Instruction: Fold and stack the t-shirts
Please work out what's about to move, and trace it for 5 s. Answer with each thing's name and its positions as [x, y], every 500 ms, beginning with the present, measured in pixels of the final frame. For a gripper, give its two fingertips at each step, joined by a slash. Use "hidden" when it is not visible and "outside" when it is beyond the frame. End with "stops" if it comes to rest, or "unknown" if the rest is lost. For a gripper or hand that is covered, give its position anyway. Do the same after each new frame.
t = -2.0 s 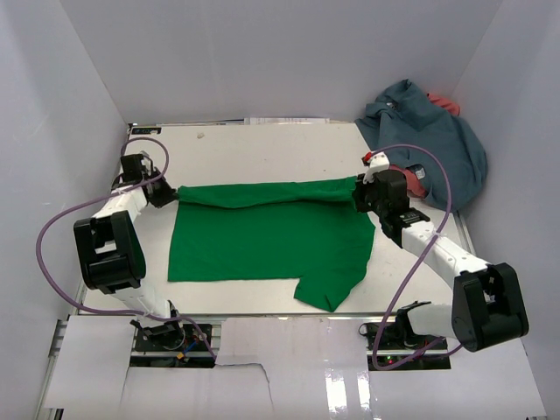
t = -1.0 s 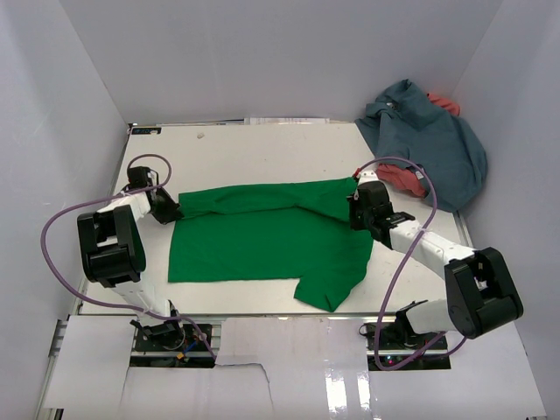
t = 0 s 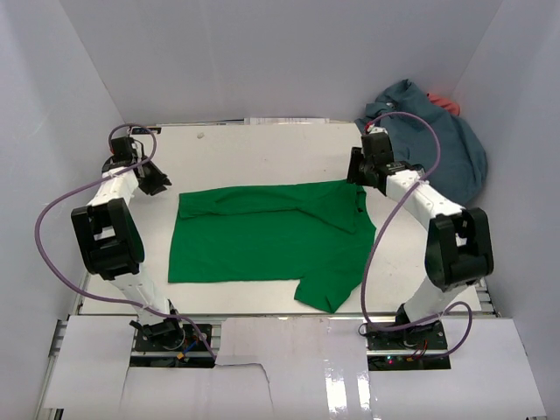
green t-shirt: [277, 237] [277, 237] [277, 237] [277, 237] [276, 236] [276, 231] [277, 220] stops
robot's left gripper: [166, 187]/[171, 183] [175, 184]/[179, 180] [176, 186]/[180, 181] [177, 198]/[181, 194] [183, 196]/[183, 196] [180, 189]/[180, 189] [177, 189]/[177, 189] [172, 186]/[175, 181] [179, 195]/[183, 189] [183, 191]/[183, 191] [184, 196]/[184, 196]
robot's right gripper: [350, 178]/[363, 179] [347, 184]/[359, 186] [351, 188]/[351, 188] [350, 188]/[350, 188] [350, 188]/[350, 188] [352, 180]/[352, 180] [347, 169]/[347, 169] stops

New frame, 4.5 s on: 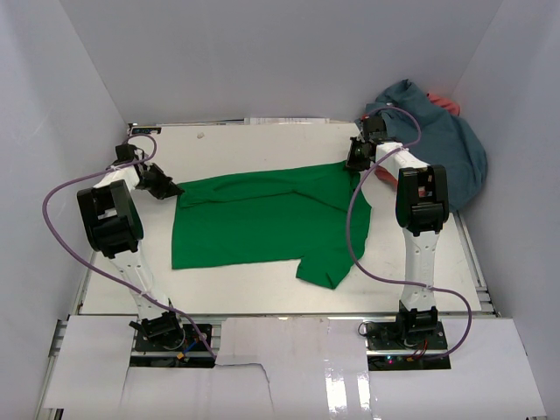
robot's left gripper: [183, 190]/[183, 190] [184, 198]/[184, 198] [185, 215]/[185, 215] [177, 210]/[177, 210] [176, 216]/[178, 214] [171, 209]/[176, 203] [169, 198]/[174, 192] [249, 159]/[255, 156] [272, 169]/[277, 166] [293, 176]/[298, 172] [296, 179]/[301, 175]
robot's right gripper: [346, 169]/[346, 169] [346, 169]/[346, 169] [346, 169]/[346, 169] [346, 169]/[346, 169] [346, 169]/[346, 169] [338, 168]/[352, 172] [341, 169]/[358, 172] [320, 178]/[335, 179] [309, 189]/[323, 190] stops

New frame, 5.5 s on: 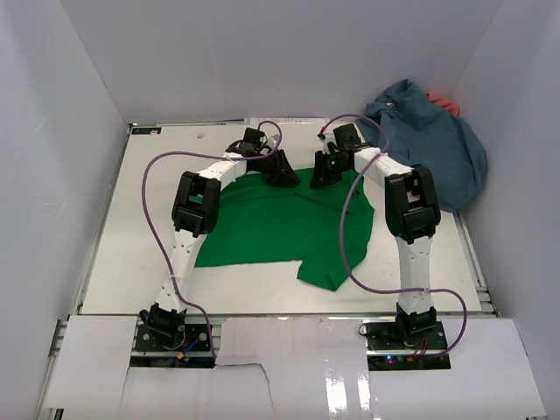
green t-shirt: [279, 221] [279, 221] [279, 221] [280, 222] [280, 222] [280, 222] [280, 222] [282, 221] [282, 221] [280, 213] [274, 199]
robot's left gripper: [296, 186]/[301, 182] [297, 186]/[301, 182] [296, 186]/[301, 183] [297, 188]/[301, 184] [296, 188]/[301, 185] [269, 158]/[274, 154] [212, 185]/[216, 180] [213, 194]/[218, 189] [207, 198]/[212, 193] [198, 199]/[203, 194] [198, 178]/[201, 173]
robot's right gripper: [311, 186]/[314, 186] [312, 192]/[312, 192] [305, 197]/[305, 198] [297, 207]/[307, 210] [315, 184]/[328, 185] [328, 179]/[343, 179] [334, 176]/[348, 176] [340, 174]/[355, 175] [343, 175]/[357, 176] [335, 163]/[349, 164] [329, 153]/[344, 156]

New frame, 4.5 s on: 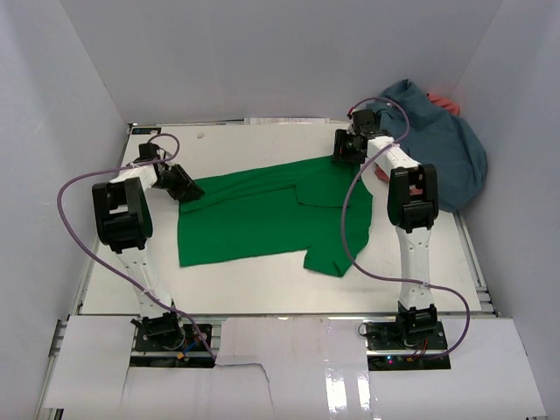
green t-shirt: [280, 213] [274, 198] stops
robot's left gripper: [198, 197]/[203, 192] [197, 176]/[201, 171] [190, 156]/[195, 149] [173, 179]/[180, 172] [177, 233]/[186, 221] [176, 237]/[182, 225] stops
robot's right gripper: [334, 161]/[348, 163] [329, 152]/[344, 154] [339, 136]/[355, 139] [334, 165]/[353, 165] [322, 241]/[337, 237] [312, 247]/[326, 240] [317, 243]/[329, 235] [318, 247]/[329, 239] [319, 244]/[322, 242] stops

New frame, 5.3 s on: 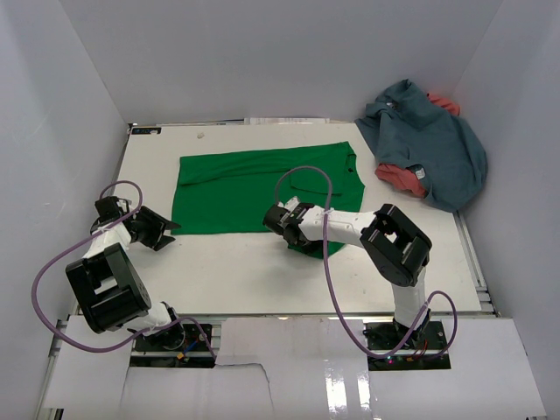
green t-shirt: [273, 194] [273, 194] [272, 194] [272, 193] [272, 193] [272, 193] [272, 193] [272, 193] [270, 190] [269, 186] [269, 183]
robot's left gripper: [174, 237]/[179, 225] [174, 238]/[180, 226] [174, 240]/[179, 228] [168, 236]/[173, 225] [168, 233]/[172, 222] [169, 233]/[173, 223] [172, 232]/[175, 225] [176, 232]/[176, 232] [173, 224]/[173, 224] [171, 212]/[171, 212] [169, 200]/[169, 200]
robot's right gripper: [323, 245]/[326, 243] [325, 243]/[325, 243] [324, 235]/[324, 235] [324, 233]/[324, 233] [324, 233]/[324, 233] [324, 233]/[324, 233] [323, 233]/[323, 233] [323, 231]/[323, 231] [330, 205]/[330, 205] [333, 181]/[333, 181] [336, 160]/[336, 160]

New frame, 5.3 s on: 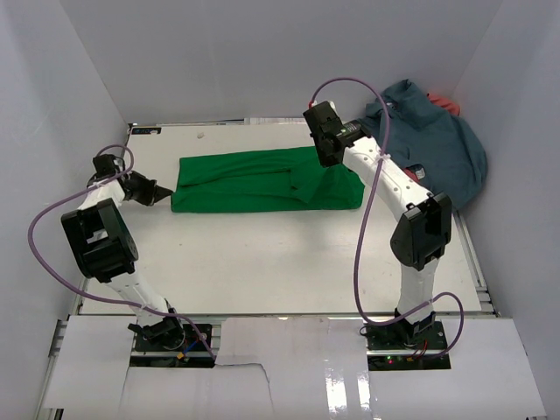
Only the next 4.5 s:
robot's left gripper: [172, 191]/[172, 191] [173, 188]/[173, 188] [172, 182]/[172, 182] [173, 176]/[173, 176] [175, 173]/[175, 173] [177, 174]/[177, 174] [179, 176]/[179, 176] [179, 175]/[179, 175] [179, 173]/[179, 171] [176, 165]/[178, 158]
robot's right gripper: [335, 160]/[335, 160] [341, 151]/[341, 151] [348, 142]/[348, 142] [347, 142]/[347, 142] [344, 141]/[344, 141] [342, 144]/[342, 144] [341, 146]/[341, 146] [342, 147]/[342, 147] [340, 143]/[346, 142] [331, 155]/[344, 152]

